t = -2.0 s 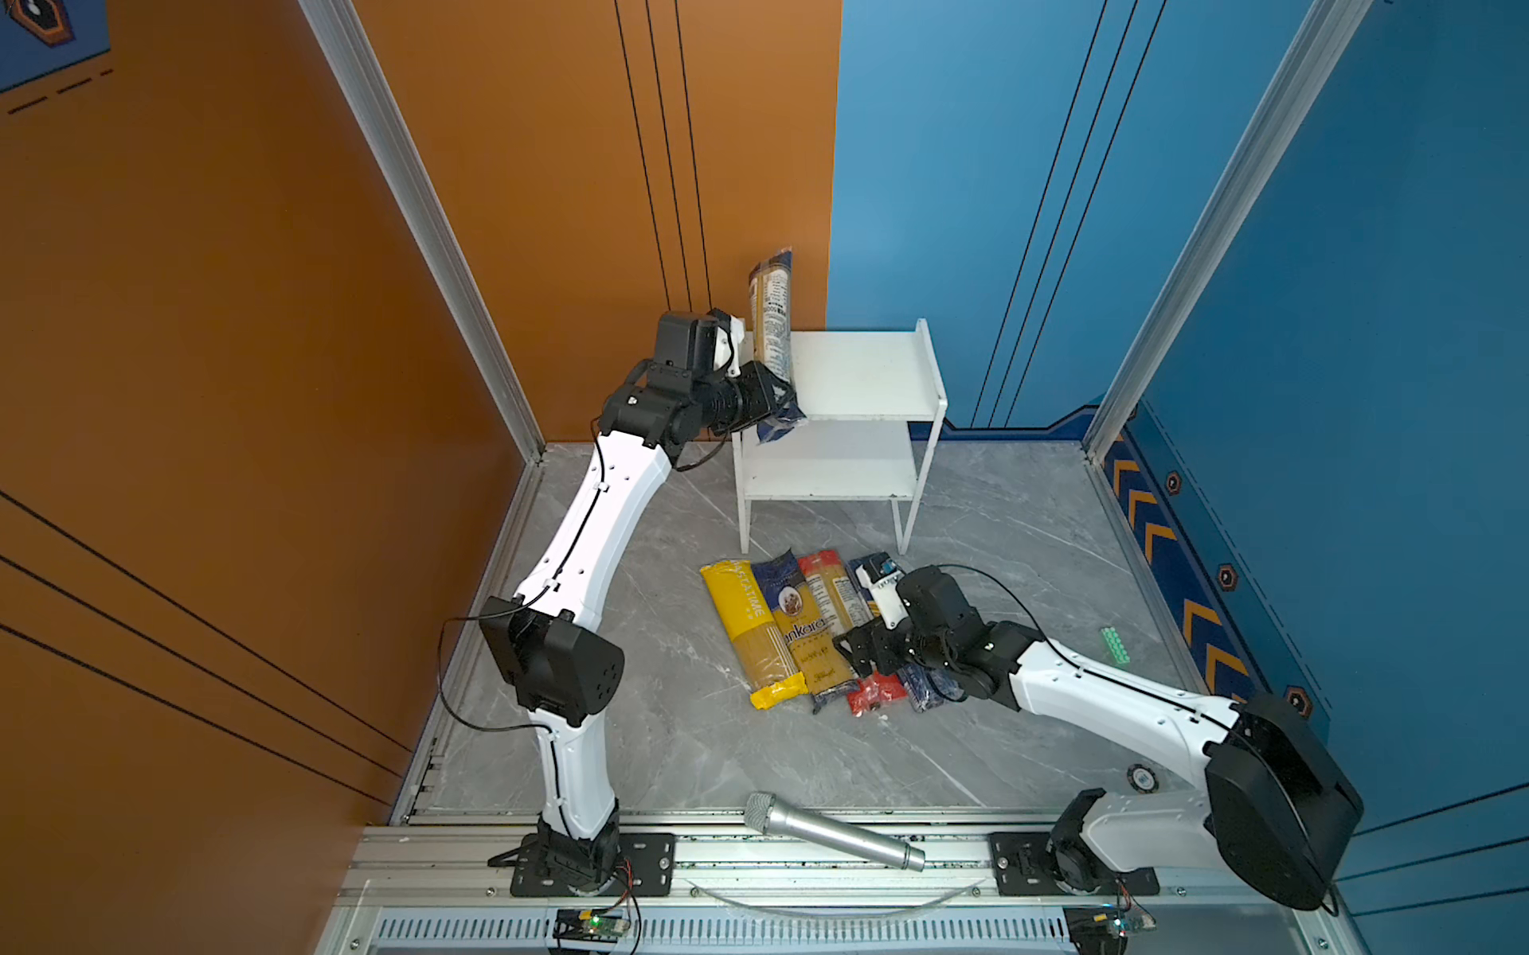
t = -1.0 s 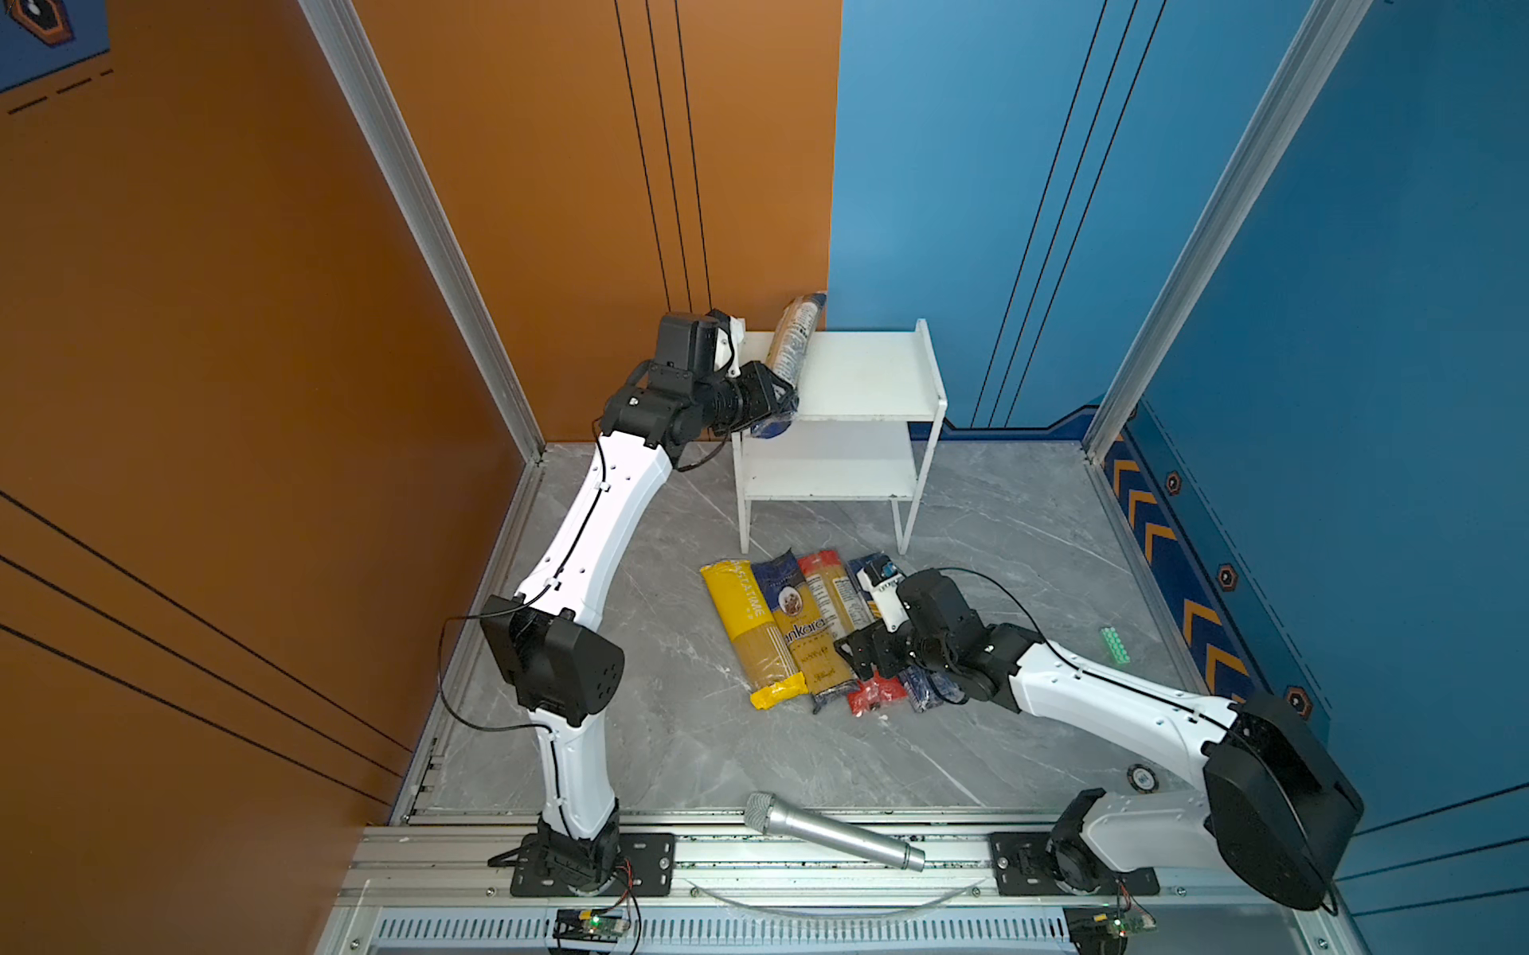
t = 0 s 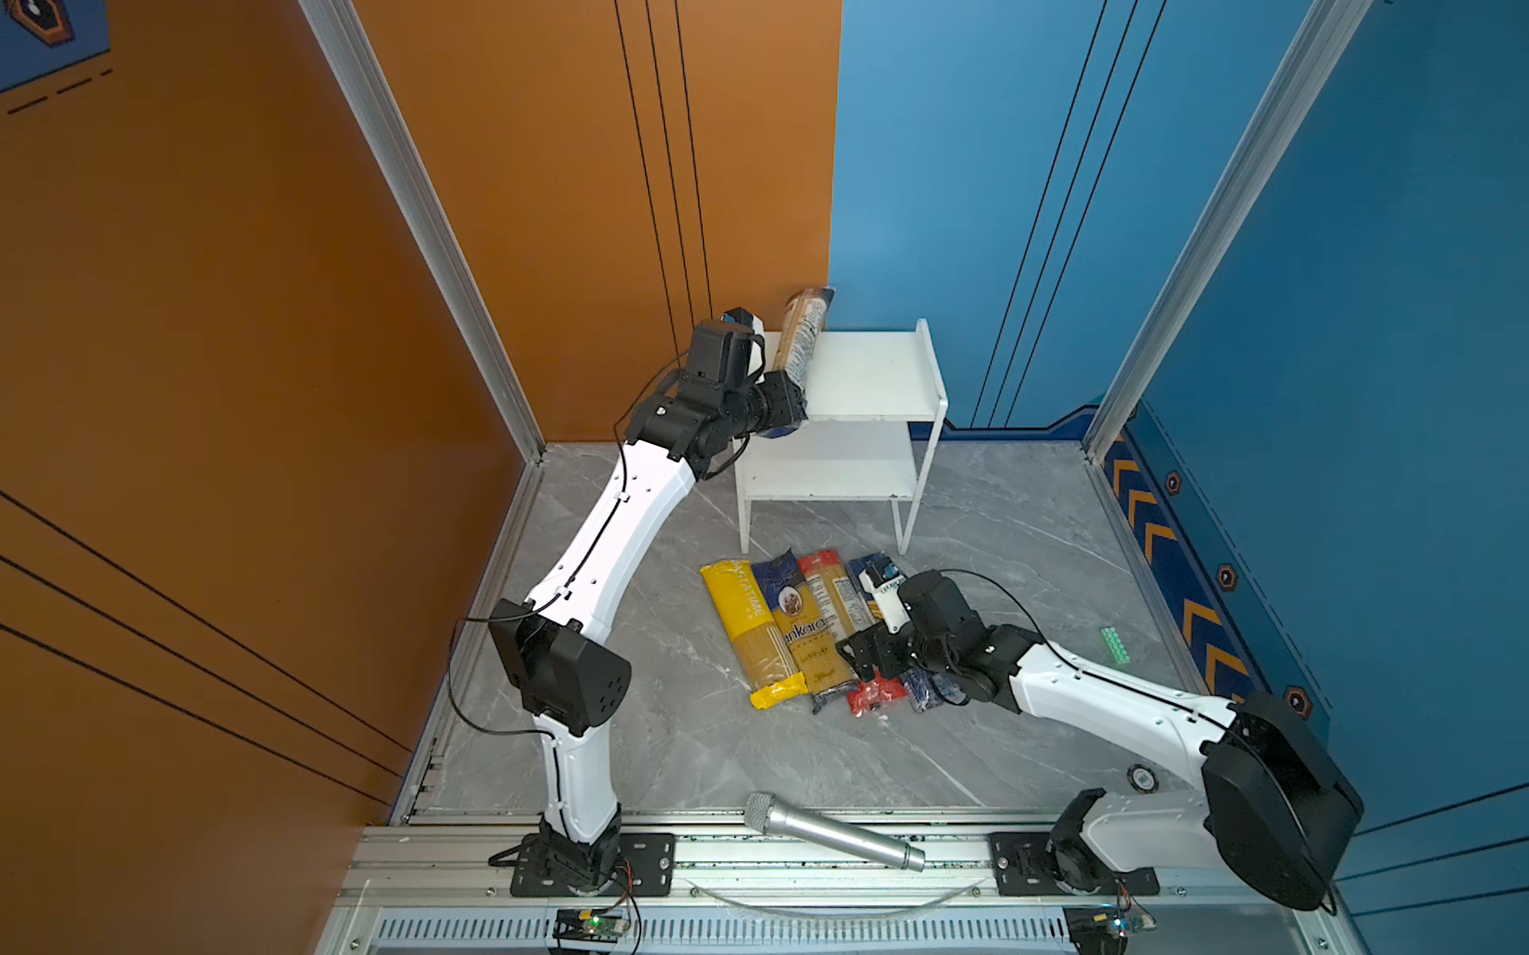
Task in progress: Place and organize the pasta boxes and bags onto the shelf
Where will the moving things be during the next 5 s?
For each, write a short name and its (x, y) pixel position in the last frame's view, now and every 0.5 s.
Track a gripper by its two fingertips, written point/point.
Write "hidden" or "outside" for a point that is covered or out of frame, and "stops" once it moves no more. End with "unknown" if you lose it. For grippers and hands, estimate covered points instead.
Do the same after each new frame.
robot's left gripper: (783, 396)/(801, 392) (775, 398)/(794, 396) (763, 400)/(785, 397) (760, 398)/(786, 395) (764, 398)/(787, 396) (767, 398)/(789, 397) (764, 399)/(791, 396) (752, 402)/(805, 397) (755, 394)/(822, 388) (732, 379)/(806, 374) (675, 473)/(746, 468)
robot's right gripper: (841, 646)/(886, 621) (844, 651)/(889, 626) (843, 650)/(889, 625) (843, 650)/(888, 625) (843, 650)/(889, 625) (851, 648)/(898, 624) (857, 648)/(904, 624) (856, 648)/(903, 625) (855, 649)/(902, 625) (850, 643)/(897, 619) (812, 645)/(855, 615)

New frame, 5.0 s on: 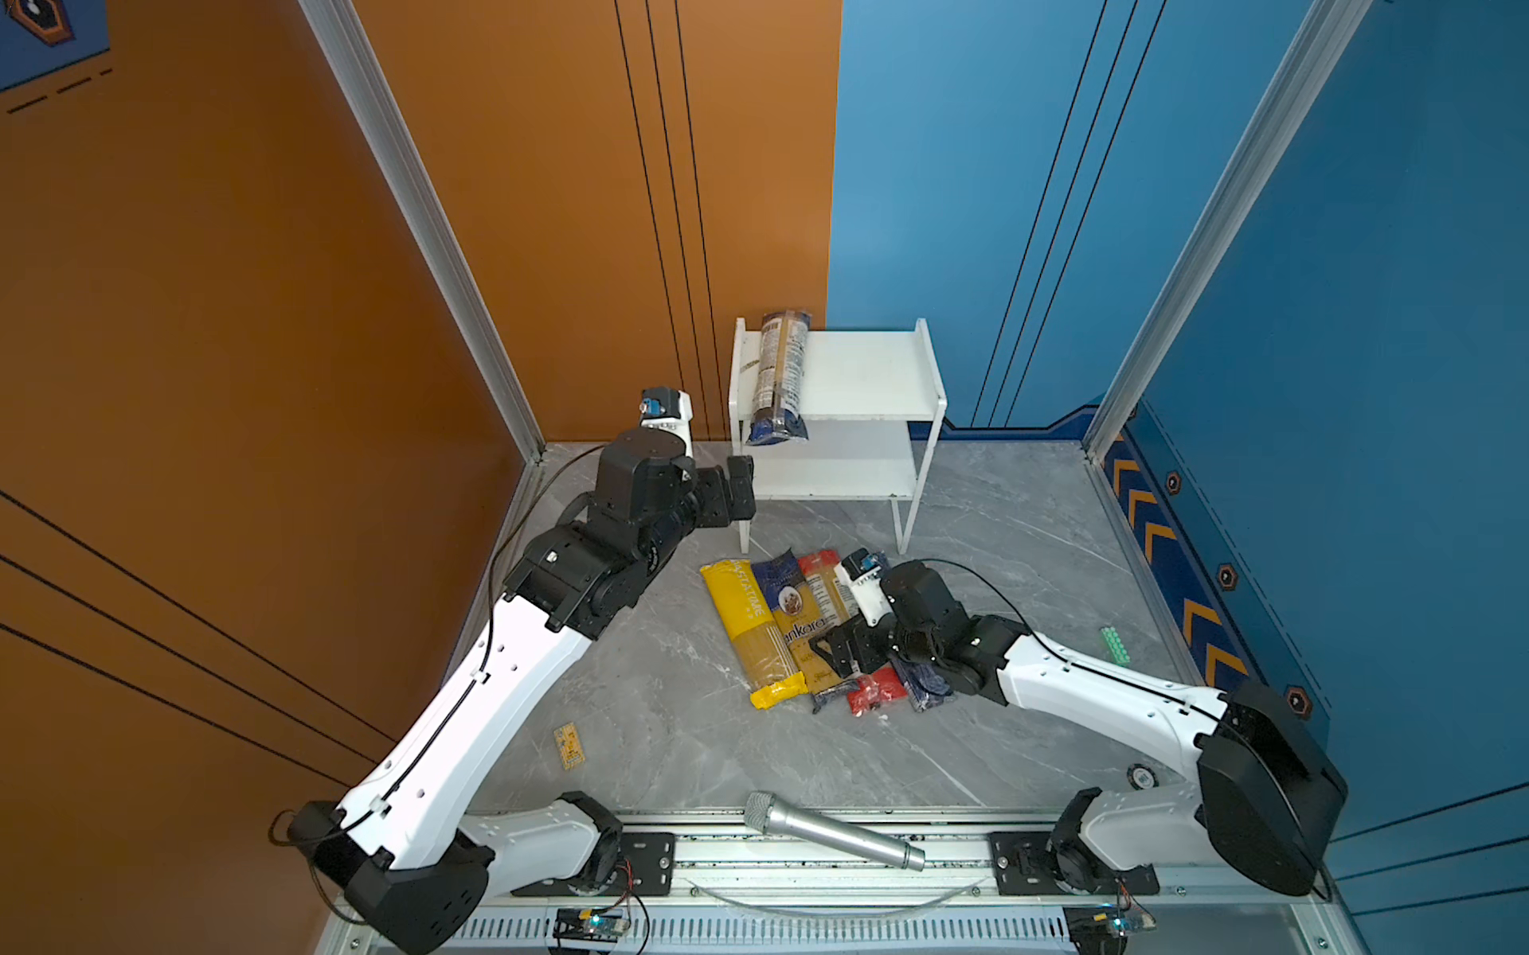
robot's left gripper: (678, 466)/(750, 462) (646, 548)/(710, 534) (645, 583)/(703, 564) (646, 591)/(703, 571) stops
robot's right gripper: (815, 642)/(859, 613) (771, 677)/(815, 642) (747, 678)/(792, 646) (745, 680)/(790, 650) (738, 679)/(784, 650) (737, 681)/(781, 653) (739, 680)/(780, 653) (740, 679)/(776, 656) (745, 673)/(769, 657) (743, 673)/(766, 658) (732, 681)/(771, 656)

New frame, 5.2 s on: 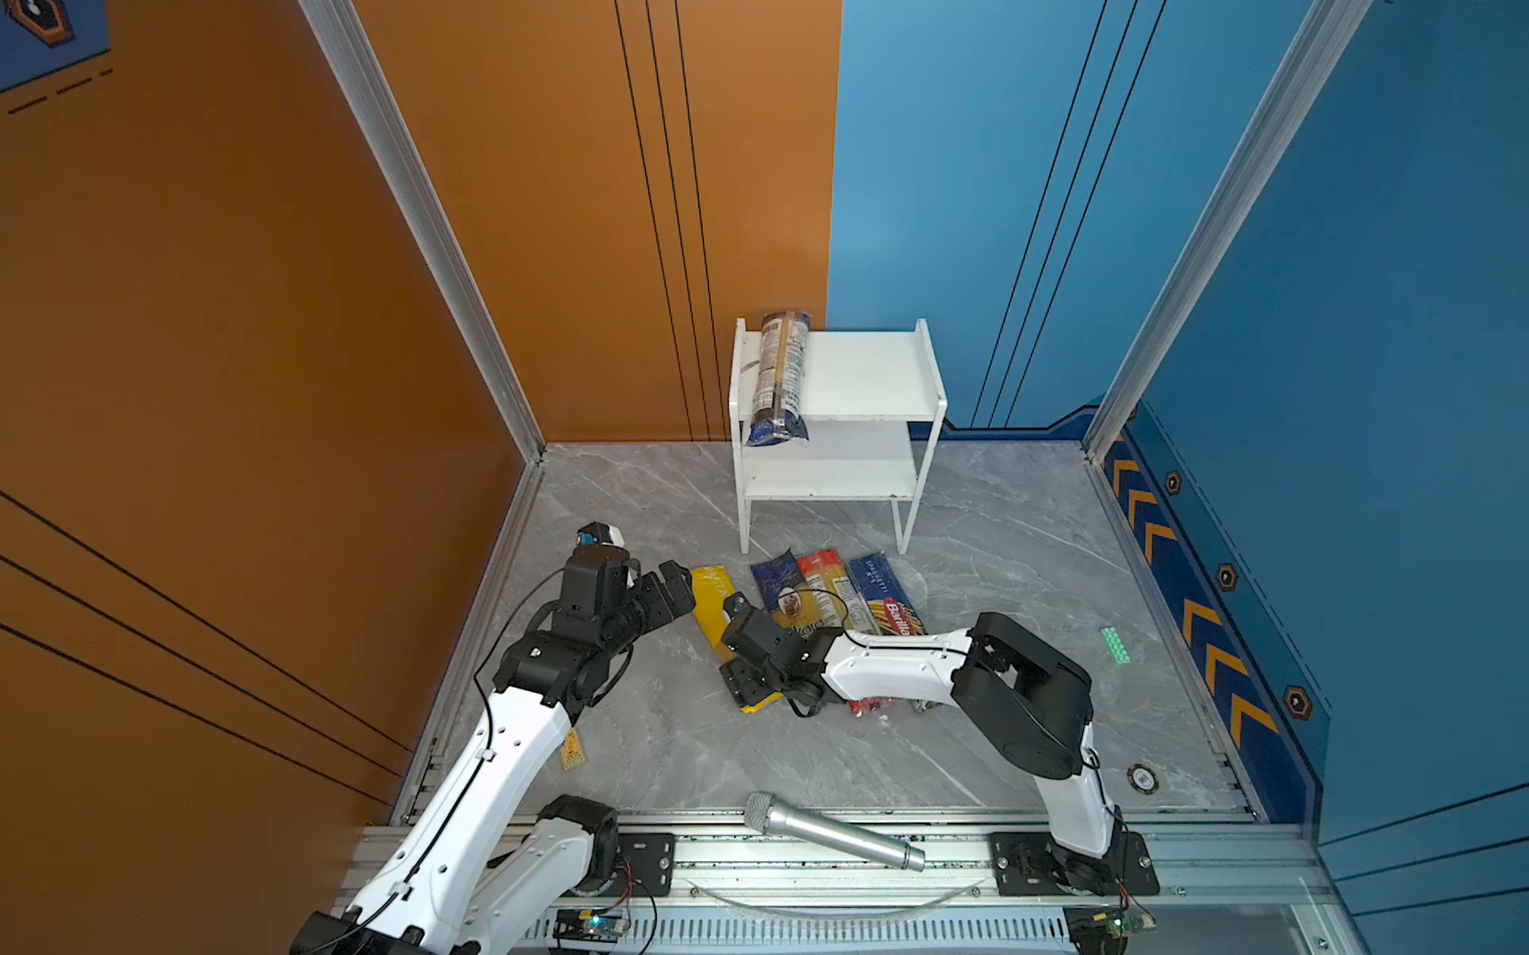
yellow pasta bag: (731, 640) (730, 640) (728, 640) (726, 640) (732, 640) (742, 640) (758, 640) (777, 629) (802, 606) (849, 571) (878, 517)
robot's right gripper: (729, 679)/(766, 655) (728, 682)/(766, 656) (729, 682)/(753, 665) (732, 680)/(752, 665) (736, 676)/(755, 663) (752, 674)/(770, 662) (768, 673)/(785, 661) (785, 659)/(802, 647) (814, 638)/(833, 625) (864, 612)/(886, 601) (915, 579)/(941, 570)

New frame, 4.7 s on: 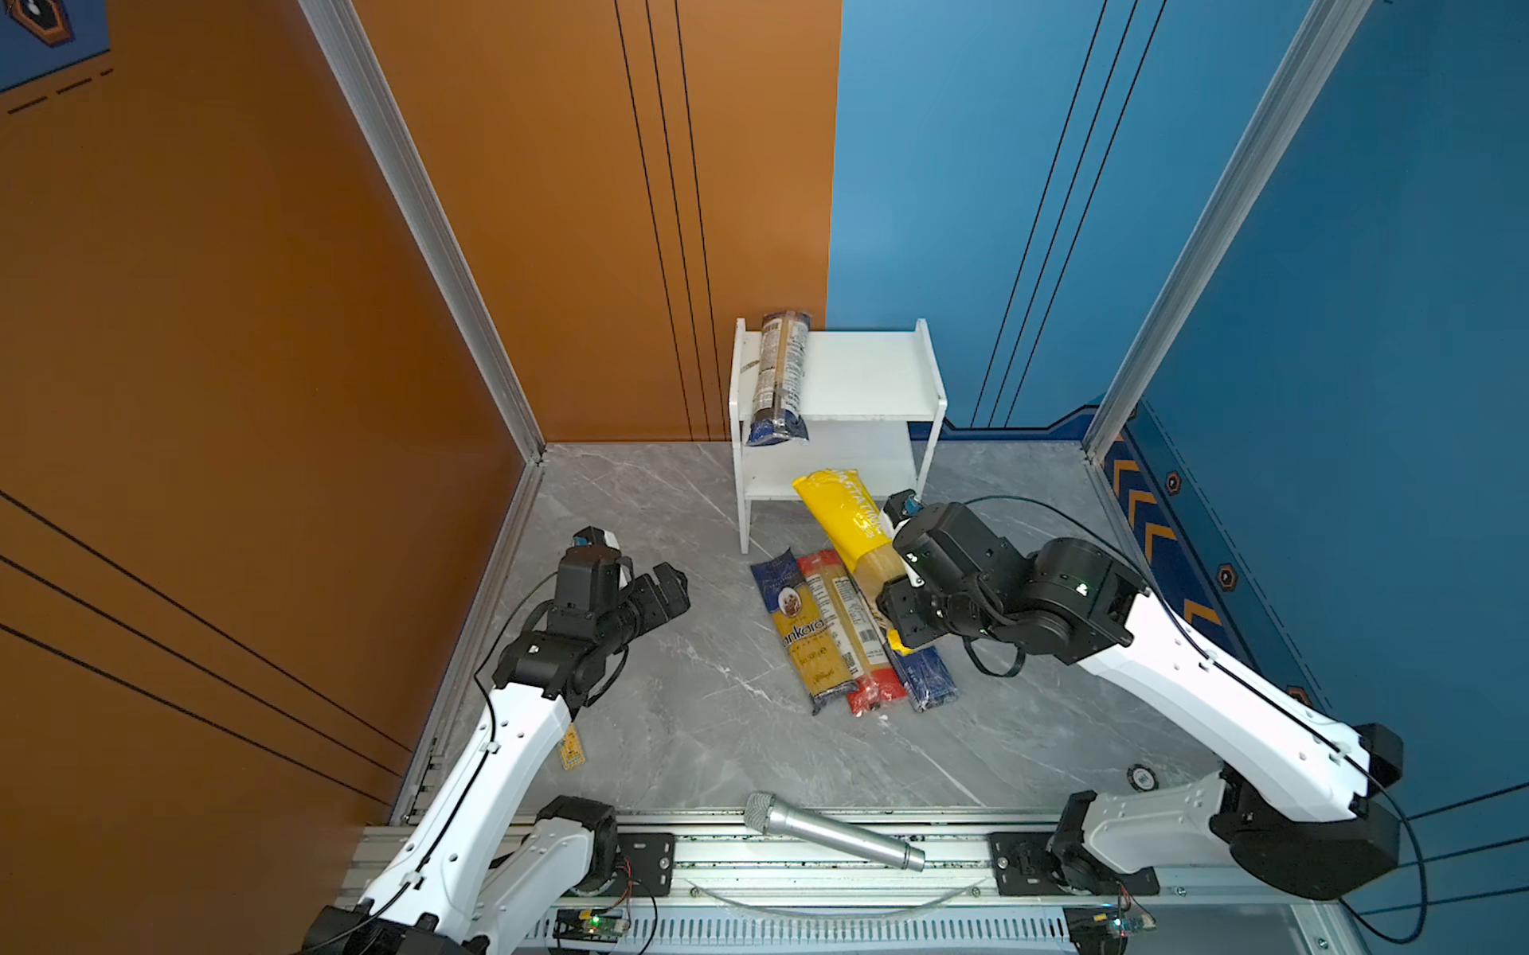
yellow pasta bag: (867, 556) (886, 491) (904, 426) (885, 363) (862, 345) (854, 347) (848, 350) (843, 353) (845, 356) (838, 368) (834, 372)
robot's right gripper: (884, 600)/(908, 590) (925, 561)/(952, 553) (911, 483)/(939, 477) (878, 406)/(904, 407) (847, 384)/(869, 390) (838, 377)/(859, 384) (829, 389)/(850, 395) stops

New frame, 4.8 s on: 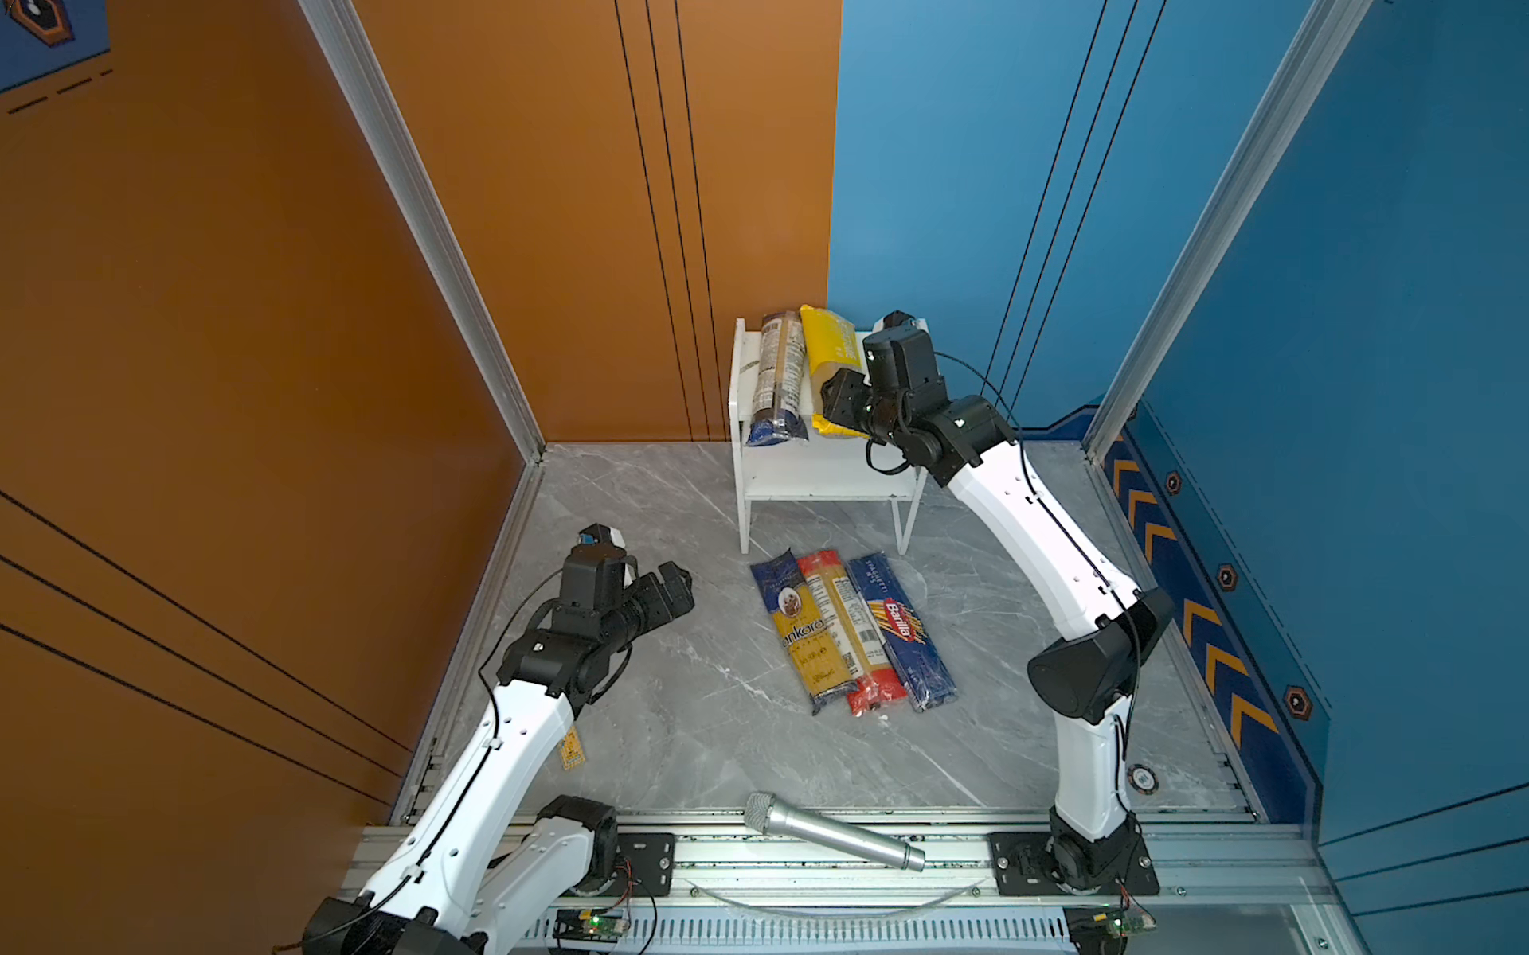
robot's right gripper: (827, 388)/(855, 397) (828, 389)/(855, 397) (830, 390)/(854, 398) (822, 389)/(859, 400) (820, 385)/(873, 391) (854, 415)/(912, 411) (847, 581)/(899, 550) (818, 670)/(865, 632) (797, 691)/(841, 654) stops

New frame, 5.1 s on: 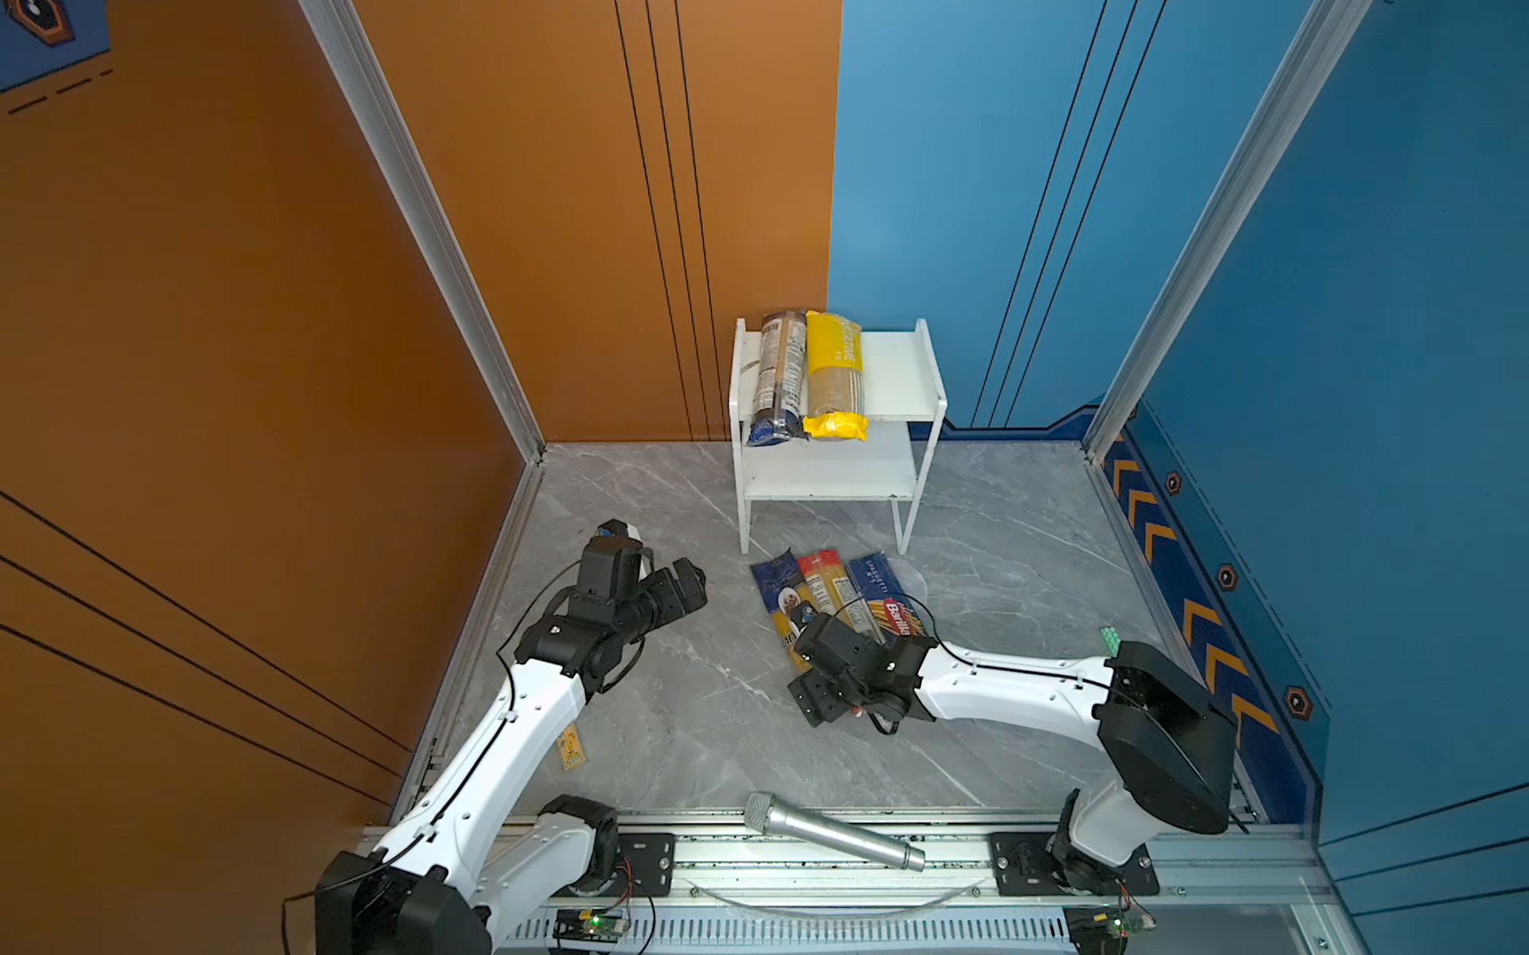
robot's right gripper: (799, 694)/(842, 660) (802, 694)/(844, 663) (787, 699)/(826, 669) (783, 690)/(826, 665) (779, 680)/(824, 658) (785, 675)/(817, 661) (789, 671)/(813, 661) (790, 668)/(812, 660) (794, 665)/(815, 659) (803, 663)/(823, 660) (824, 658)/(844, 655)

